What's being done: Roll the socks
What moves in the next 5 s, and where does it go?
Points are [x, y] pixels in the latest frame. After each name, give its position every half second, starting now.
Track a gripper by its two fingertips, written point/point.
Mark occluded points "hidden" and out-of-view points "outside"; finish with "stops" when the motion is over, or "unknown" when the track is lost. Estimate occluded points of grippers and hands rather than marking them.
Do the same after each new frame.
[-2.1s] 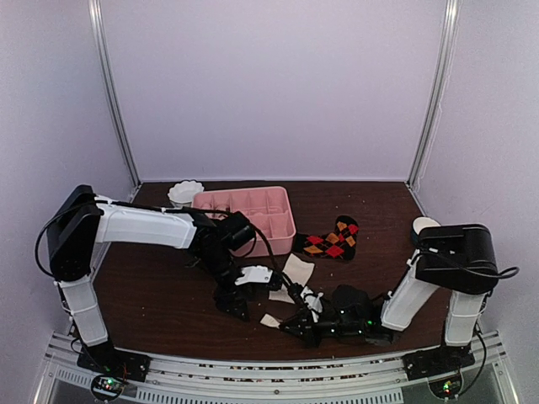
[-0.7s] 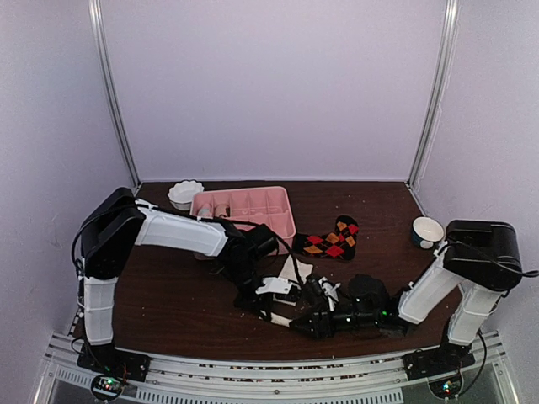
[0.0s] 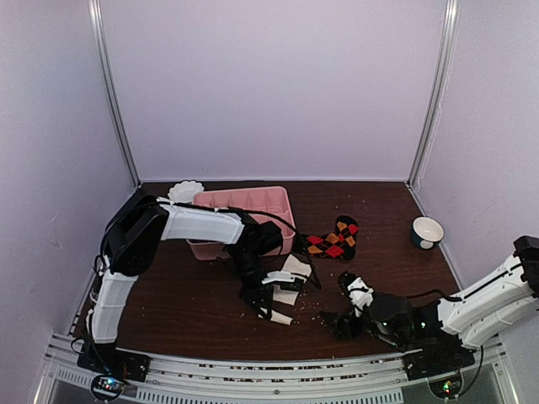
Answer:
cream sock: [286, 290] [286, 290] [284, 289] [280, 288] [277, 288] [275, 291] [274, 292] [274, 294] stops
robot's left gripper: [268, 316]/[268, 317] [266, 318]/[265, 319] [263, 319]/[263, 320] [259, 307]/[256, 318] [249, 299]/[239, 321] [263, 312]/[255, 327] [259, 319]/[259, 320] [261, 320]/[260, 321] [261, 328]/[260, 328] stops
robot's right gripper: [321, 313]/[345, 293] [277, 328]/[282, 311] [273, 324]/[275, 317] [272, 319]/[272, 318] [272, 321]/[272, 320] [266, 325]/[266, 325] [267, 325]/[268, 324] [299, 323]/[304, 318] [323, 305]/[352, 290] [281, 345]/[292, 315] [264, 337]/[266, 324]

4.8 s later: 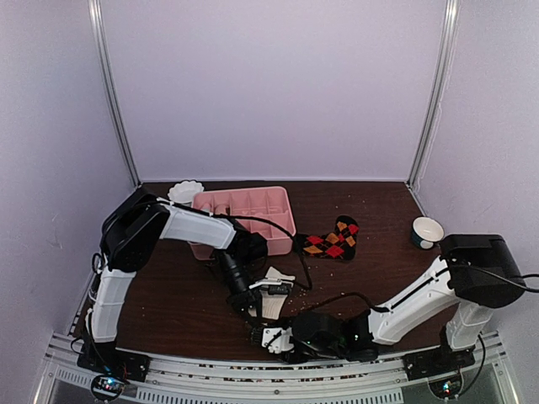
cream sock: [272, 298] [268, 295] [264, 294] [262, 295] [263, 295] [264, 294] [265, 292] [265, 291] stops
robot's left gripper: [258, 327]/[258, 328] [257, 326]/[256, 329] [246, 305]/[240, 319] [244, 311]/[238, 324] [247, 318]/[243, 326] [252, 320]/[252, 321] [251, 317]/[251, 318] [253, 316]/[253, 316] [252, 316]/[252, 317] [248, 310]/[243, 319] [239, 299]/[233, 313]
robot's right gripper: [266, 345]/[269, 326] [263, 329]/[263, 328] [257, 328]/[258, 326] [255, 328]/[255, 327] [255, 327]/[256, 326] [273, 327]/[279, 321] [310, 309]/[334, 298] [295, 332]/[309, 307] [266, 325]/[269, 312] [262, 319]/[262, 318] [257, 319]/[258, 318]

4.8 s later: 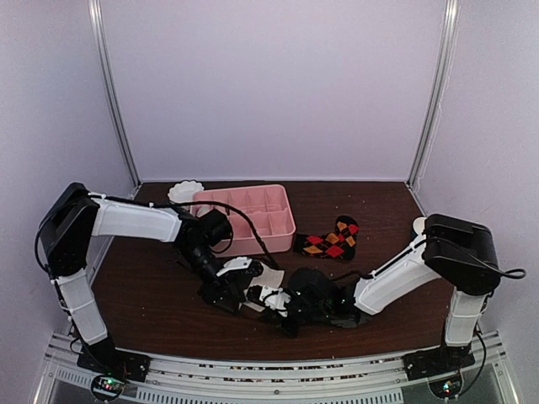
robot's left gripper: [244, 301]/[237, 314] [241, 306]/[235, 320] [247, 307]/[241, 320] [250, 304]/[247, 312] [255, 305]/[255, 306] [251, 316]/[251, 317] [252, 319]/[251, 319] [251, 319]/[251, 319] [247, 314]/[245, 321] [243, 295]/[239, 307] [244, 298]/[240, 311]
robot's right gripper: [260, 320]/[260, 318] [256, 315]/[257, 315] [258, 315]/[259, 315] [259, 315]/[259, 314] [285, 311]/[293, 306] [323, 292]/[351, 283] [299, 341]/[317, 312] [264, 327]/[268, 314] [260, 321]/[260, 319] [256, 314]/[257, 313] [257, 314]/[258, 313]

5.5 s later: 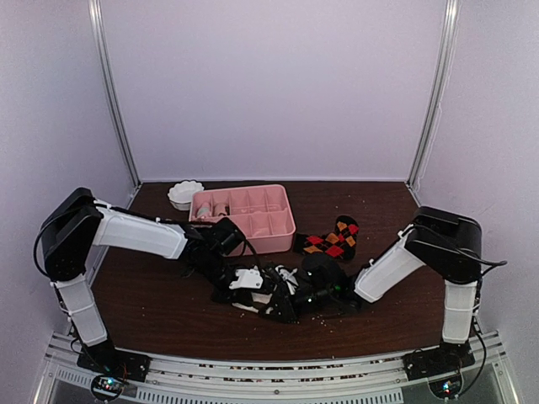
robot's left gripper: [250, 302]/[249, 303] [255, 301]/[255, 302] [254, 312]/[253, 313] [254, 311]/[254, 311] [254, 311]/[254, 312] [253, 307]/[252, 313] [235, 267]/[233, 297] [212, 224]/[222, 250] [243, 285]/[238, 304] [249, 296]/[244, 312] [248, 300]/[247, 305]
robot's right gripper: [262, 314]/[266, 312] [292, 310]/[314, 295] [299, 321]/[321, 299] [269, 326]/[277, 305] [258, 322]/[261, 310] [260, 315]/[261, 312] [264, 312]/[264, 310] stops

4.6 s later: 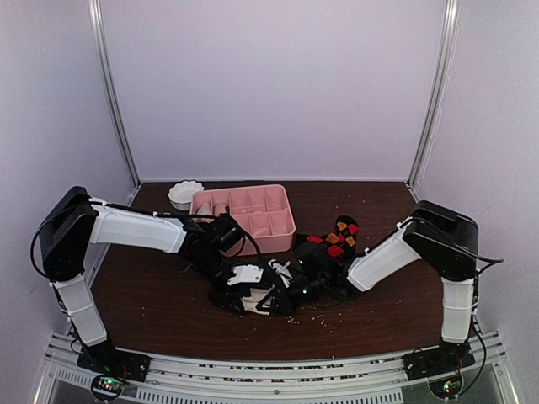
robot's left gripper: [249, 296]/[244, 313] [248, 301]/[247, 304] [254, 304]/[253, 306] [251, 310]/[250, 311] [252, 308]/[251, 309] [251, 308]/[251, 309] [244, 305]/[242, 314] [244, 283]/[240, 300] [242, 285]/[237, 303] [243, 291]/[237, 309] [250, 293]/[247, 303]
robot's right gripper: [262, 311]/[263, 310] [263, 310]/[263, 309] [286, 317]/[295, 309] [323, 318]/[349, 298] [282, 324]/[288, 311] [262, 315]/[266, 304] [263, 309]/[264, 305] [258, 310]/[259, 308] [253, 306]/[255, 305] [257, 304]/[259, 304] [259, 304]/[260, 304]

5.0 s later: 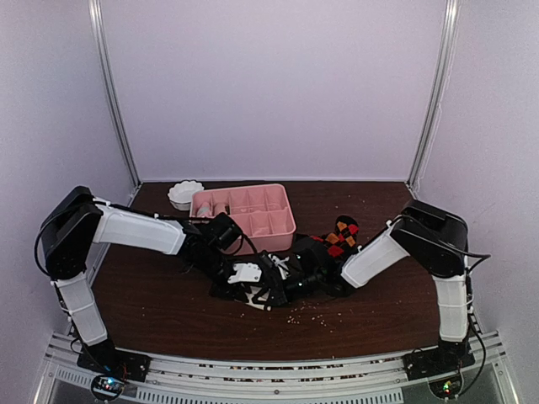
cream sock: [255, 294] [263, 294] [262, 297] [262, 300] [262, 300] [261, 300] [260, 300] [257, 301] [251, 301] [245, 301] [241, 302]
robot's left gripper: [250, 294]/[248, 301] [257, 297]/[257, 299] [255, 304]/[254, 305] [256, 304]/[255, 305] [257, 306]/[256, 307] [257, 306]/[257, 307] [257, 307]/[257, 308] [255, 307]/[254, 308] [247, 287]/[236, 310] [229, 226]/[232, 258] [227, 261]/[220, 293]
robot's right gripper: [259, 304]/[260, 304] [278, 307]/[286, 303] [325, 294]/[350, 287] [296, 329]/[308, 307] [263, 319]/[266, 308] [265, 313]/[268, 303] [266, 313]/[269, 303] [262, 312]/[263, 307] [254, 314]/[255, 310] [245, 314]/[246, 312] [247, 310]/[248, 309]

